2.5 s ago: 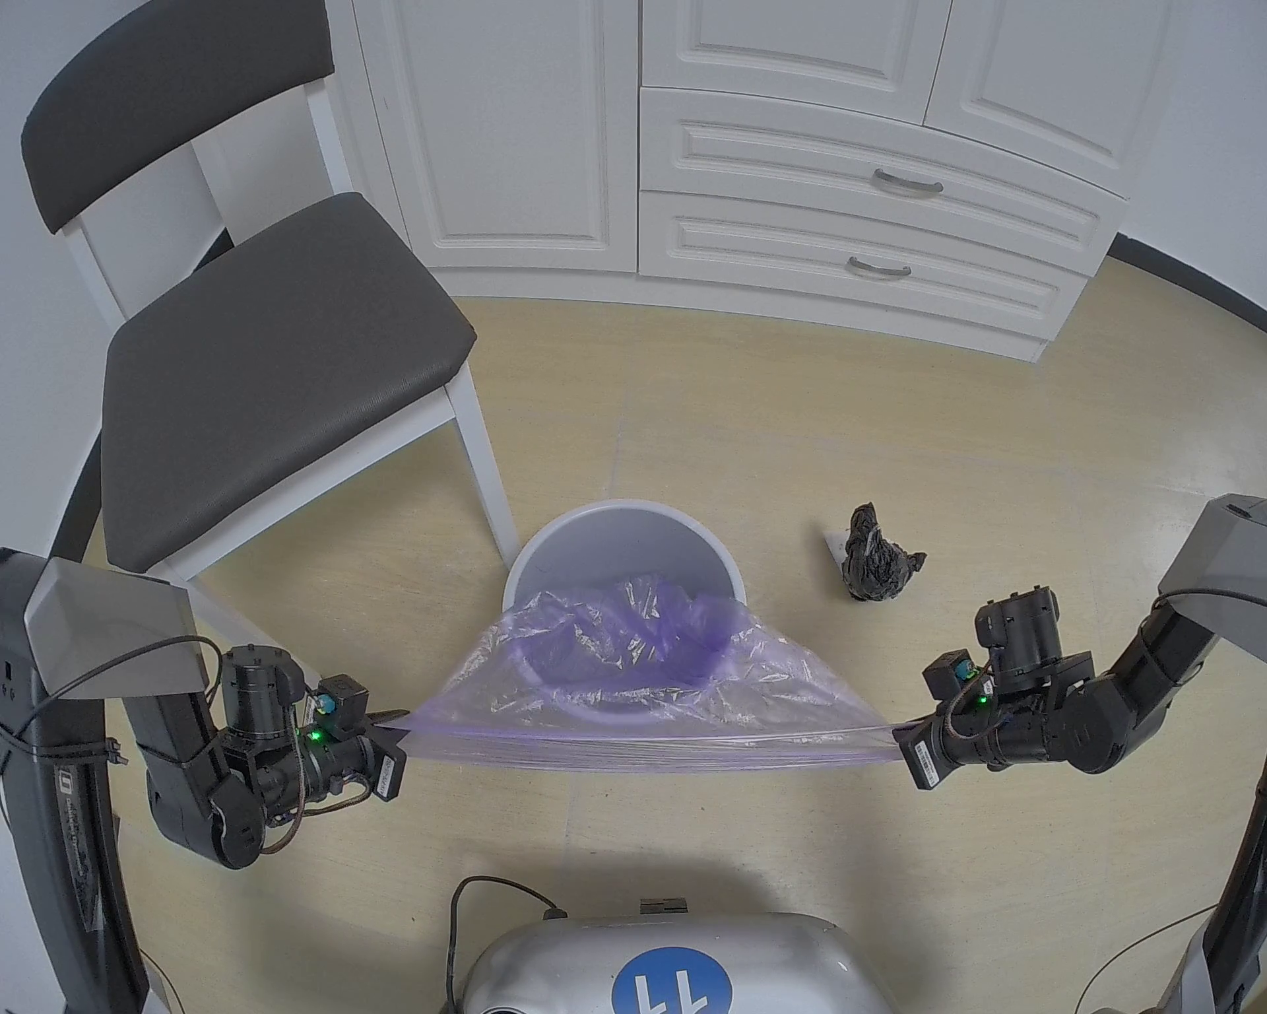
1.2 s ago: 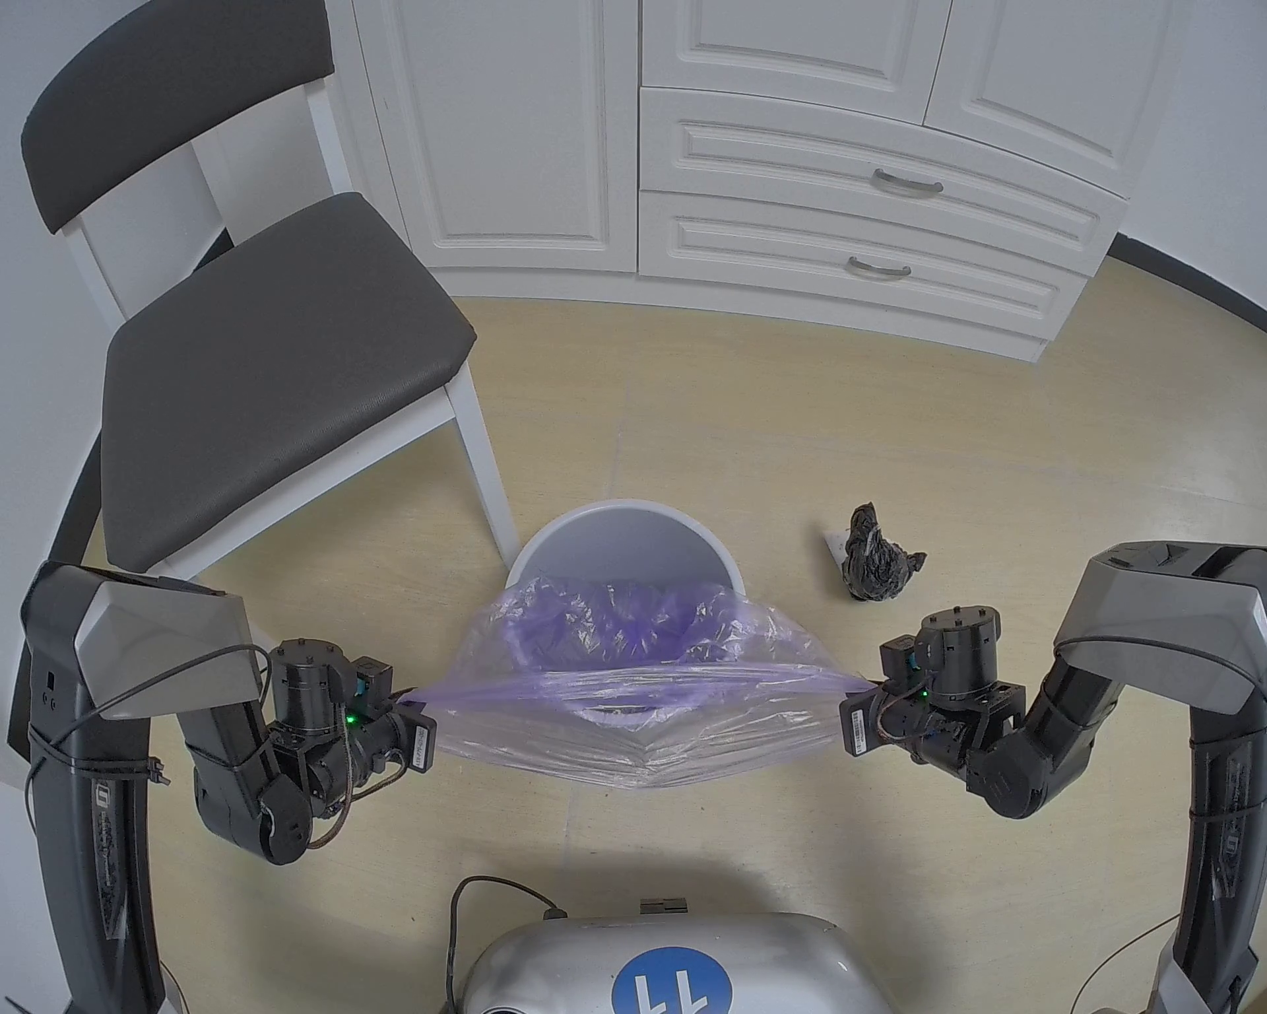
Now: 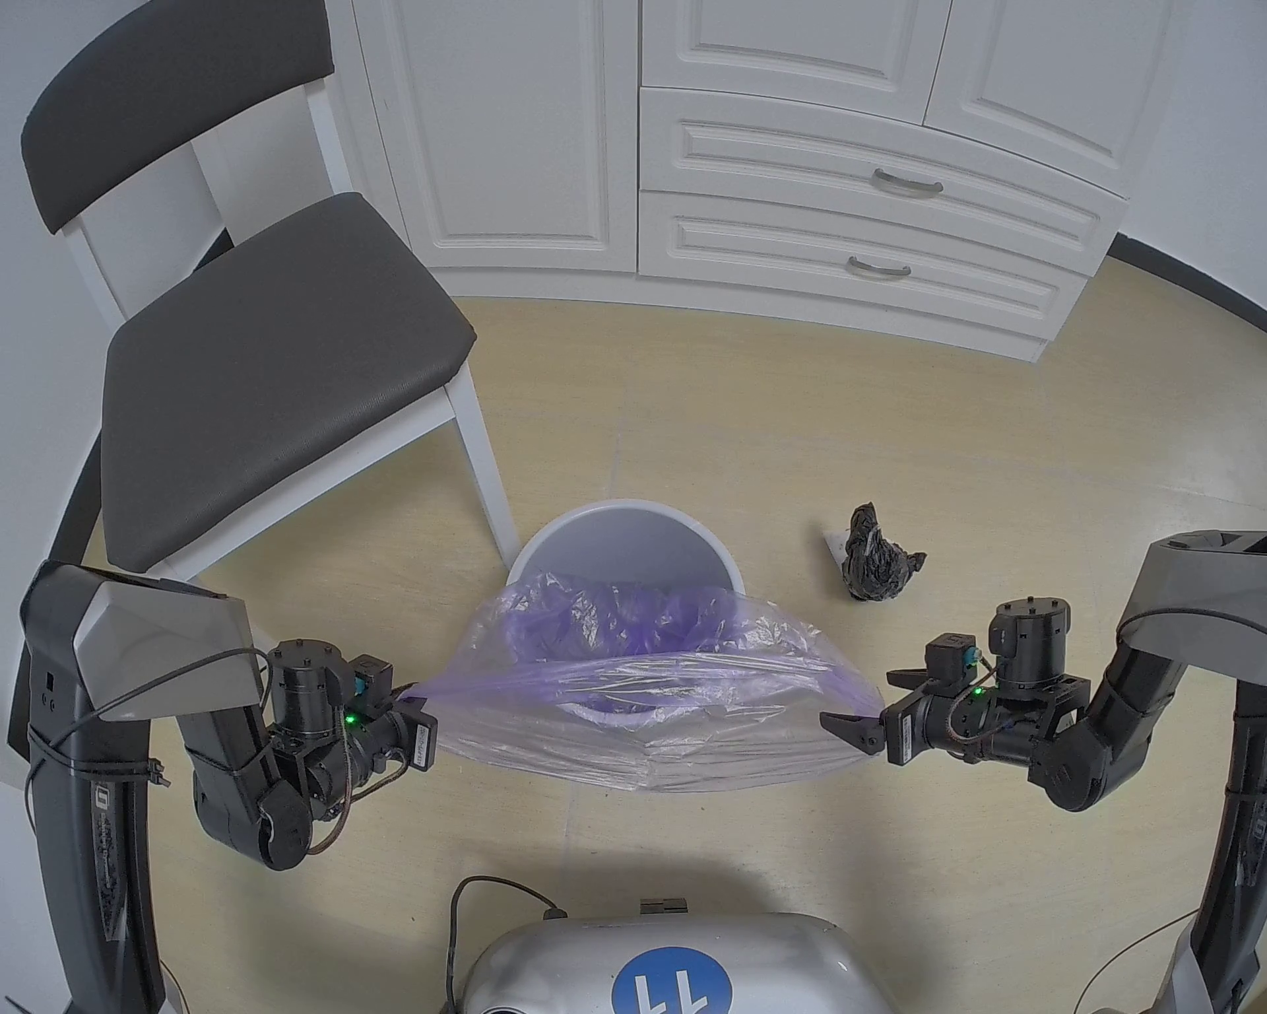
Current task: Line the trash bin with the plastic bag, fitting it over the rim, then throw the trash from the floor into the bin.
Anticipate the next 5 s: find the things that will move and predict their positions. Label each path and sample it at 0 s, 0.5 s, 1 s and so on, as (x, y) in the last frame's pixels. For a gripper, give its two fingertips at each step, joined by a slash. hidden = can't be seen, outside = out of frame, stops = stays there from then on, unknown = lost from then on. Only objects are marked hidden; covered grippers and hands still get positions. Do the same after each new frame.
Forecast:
purple plastic bag: (643, 687) (645, 683) (642, 678) (632, 682) (633, 673) (630, 667) (630, 664) (625, 660) (622, 660) (607, 655) (593, 647)
robot's left gripper: (416, 690)/(421, 692) (415, 691)/(420, 693) (410, 692)/(415, 694) (395, 692)/(399, 694) (413, 669)/(418, 671) (422, 638)/(427, 639) (428, 618)/(433, 619) (423, 602)/(428, 603) (424, 603)/(430, 604) (416, 589)/(421, 589) (405, 559)/(410, 560)
robot's right gripper: (827, 719)/(888, 679) (866, 704)/(911, 667) (873, 707)/(913, 667) (887, 701)/(926, 663) (856, 667)/(919, 629) (807, 725)/(884, 654) (790, 770)/(868, 686) (752, 758)/(837, 672) (775, 736)/(868, 664) (744, 705)/(828, 613) (646, 739)/(717, 631)

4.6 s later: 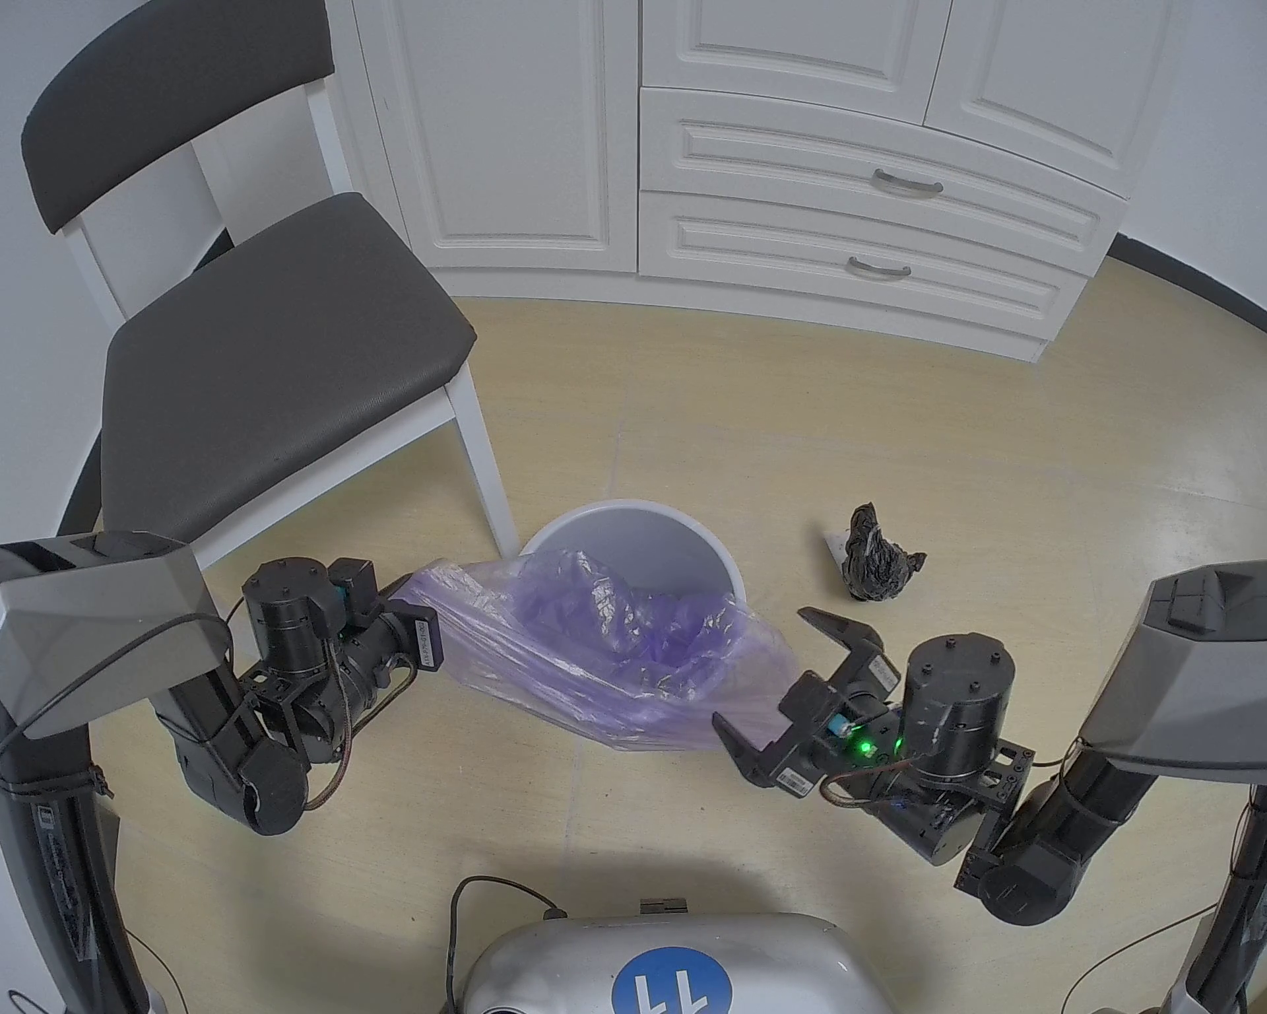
purple plastic bag: (604, 654) (590, 646) (595, 646) (600, 646) (596, 642) (604, 646) (619, 627) (626, 619) stops
robot's left gripper: (411, 582)/(416, 583) (406, 559)/(411, 559) (392, 558)/(429, 561) (363, 551)/(459, 557) (360, 550)/(455, 556) (361, 565)/(455, 576) (370, 592)/(462, 608) (382, 593)/(472, 611) (397, 604)/(484, 625) (384, 615)/(461, 638) (363, 599)/(442, 628)
robot's right gripper: (721, 714)/(802, 616) (632, 745)/(701, 637) (610, 759)/(669, 660) (605, 763)/(664, 670) (628, 703)/(632, 699) (652, 563)/(656, 559) (677, 465)/(681, 462) (683, 453)/(687, 450) (690, 472)/(693, 469) (696, 472)/(699, 469) (719, 423)/(724, 421)

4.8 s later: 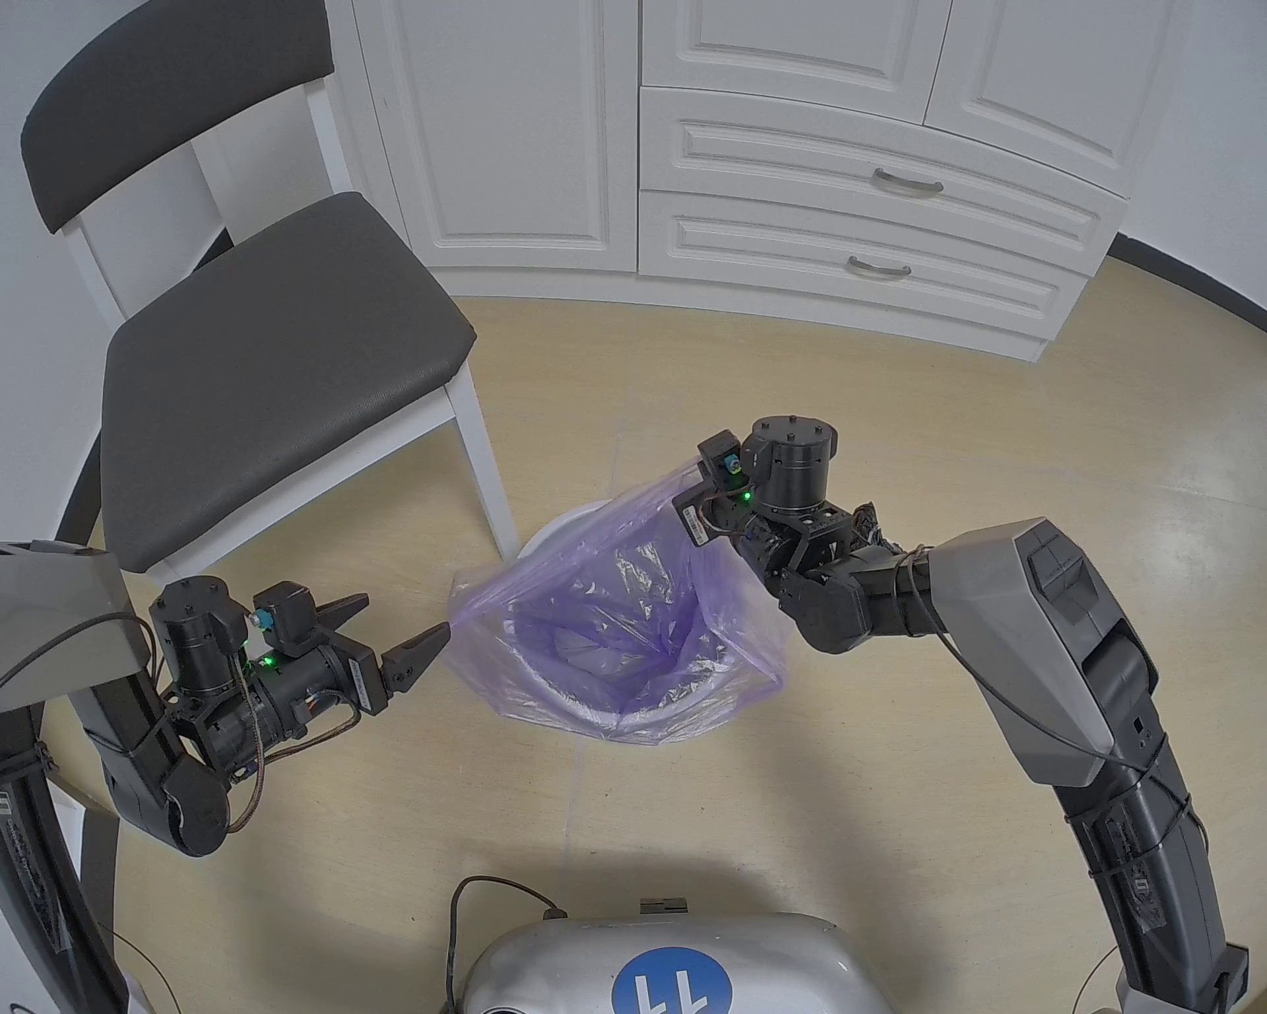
purple plastic bag: (628, 618) (631, 606) (633, 596) (631, 596) (630, 596) (630, 596) (629, 595) (628, 588) (624, 593) (619, 601) (619, 613)
robot's left gripper: (364, 602)/(442, 629) (367, 598)/(449, 628) (371, 596)/(453, 626) (386, 600)/(473, 629) (397, 603)/(489, 630) (408, 593)/(506, 610) (398, 584)/(494, 592) (387, 564)/(478, 560) (391, 554)/(477, 539) (377, 550)/(459, 528) (378, 584)/(456, 564)
robot's right gripper: (705, 459)/(709, 457) (727, 422)/(744, 417) (683, 438)/(776, 401) (700, 540)/(801, 515) (688, 557)/(790, 562) (671, 595)/(777, 586) (723, 581)/(823, 559) (782, 536)/(873, 525) (782, 527)/(869, 523) (777, 544)/(861, 541) (778, 573)/(860, 567)

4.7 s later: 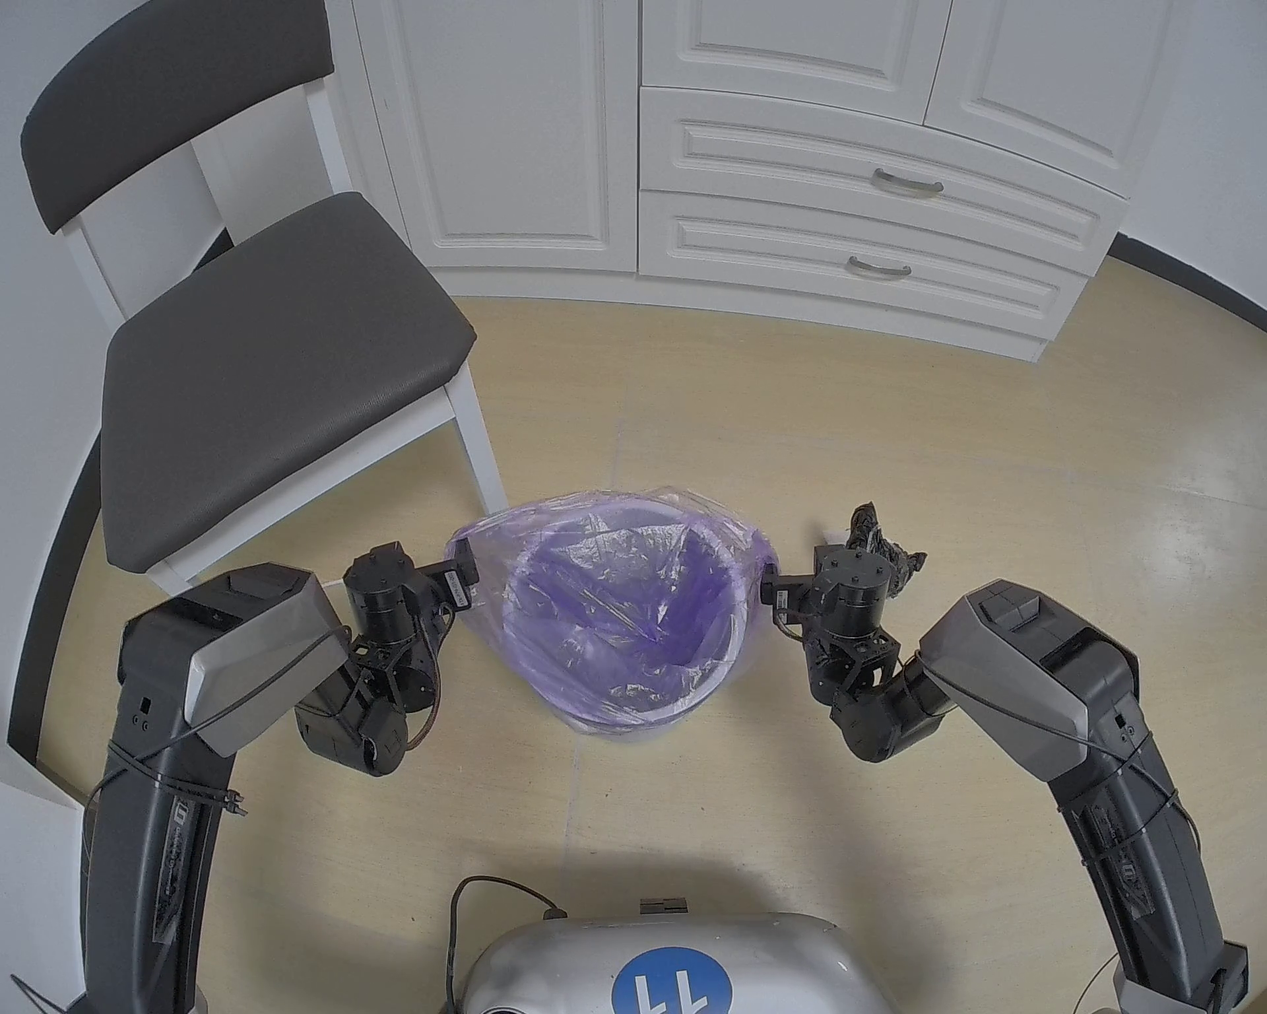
purple plastic bag: (618, 604) (620, 619) (619, 627) (611, 624) (605, 629) (610, 640) stops
robot's left gripper: (377, 563)/(457, 541) (374, 600)/(454, 584) (369, 618)/(455, 618) (357, 592)/(448, 604) (366, 629)/(456, 659) (400, 698)/(482, 733) (429, 695)/(506, 725) (408, 651)/(482, 679) stops
robot's right gripper: (776, 557)/(858, 553) (782, 582)/(863, 574) (786, 594)/(871, 576) (789, 588)/(872, 566) (782, 575)/(868, 551) (776, 581)/(863, 555) (729, 663)/(817, 626) (715, 708)/(799, 667) (707, 717)/(787, 681) (715, 746)/(793, 713) (735, 735)/(814, 717)

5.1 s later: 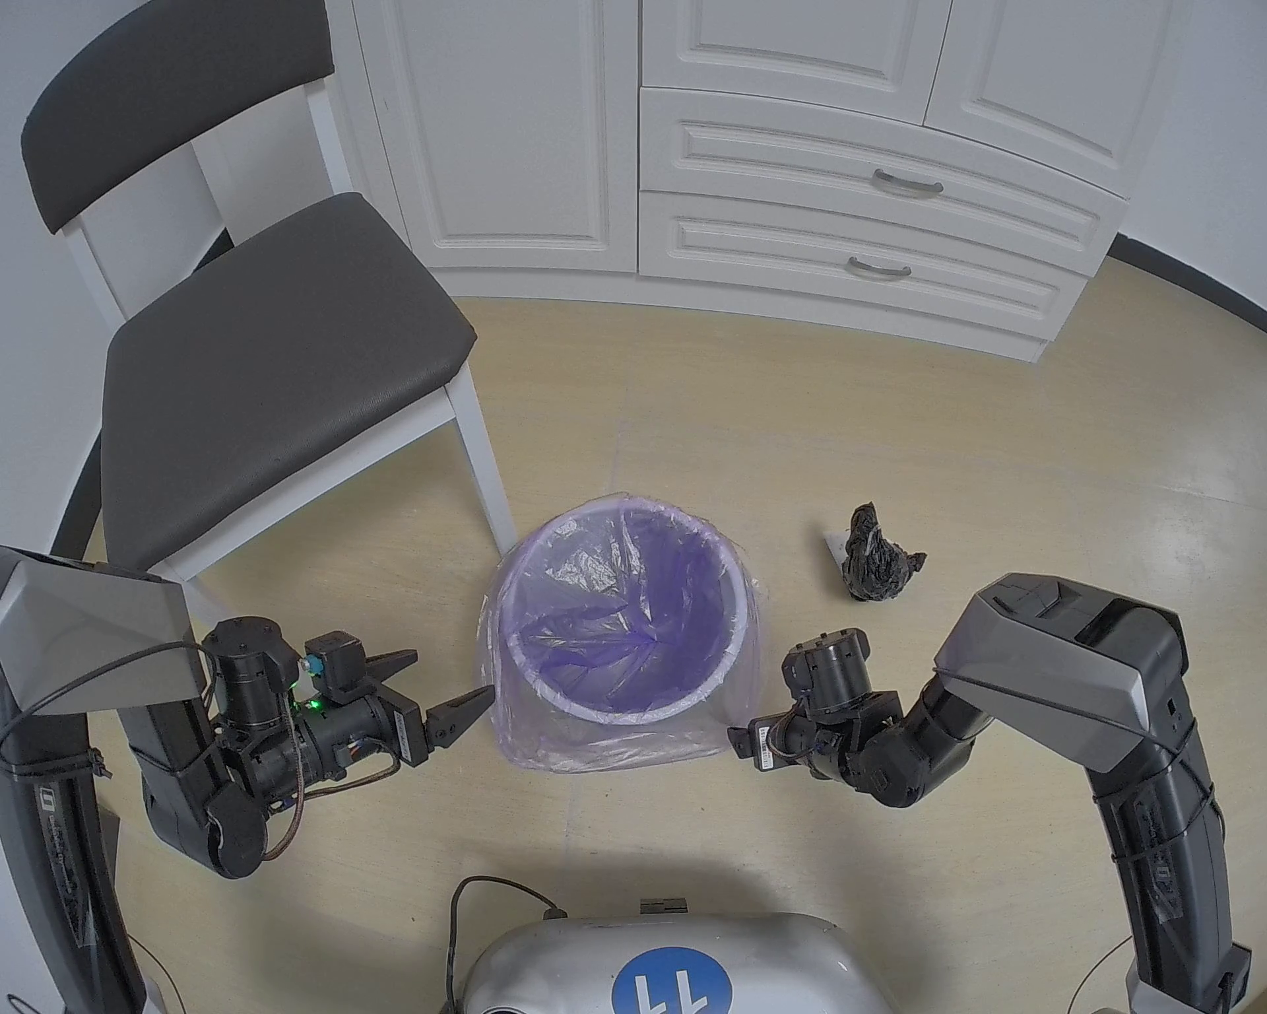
robot's left gripper: (413, 658)/(487, 690) (415, 701)/(490, 737) (400, 670)/(481, 686) (444, 682)/(523, 692) (406, 654)/(482, 659) (394, 655)/(471, 660) (358, 628)/(441, 649) (382, 605)/(465, 625) (418, 631)/(495, 641) (414, 648)/(491, 653) (398, 627)/(476, 638)
robot's right gripper: (737, 731)/(817, 713) (759, 722)/(843, 691) (760, 693)/(846, 664) (760, 680)/(844, 655) (769, 674)/(852, 651) (774, 667)/(856, 646) (781, 652)/(864, 632) stops

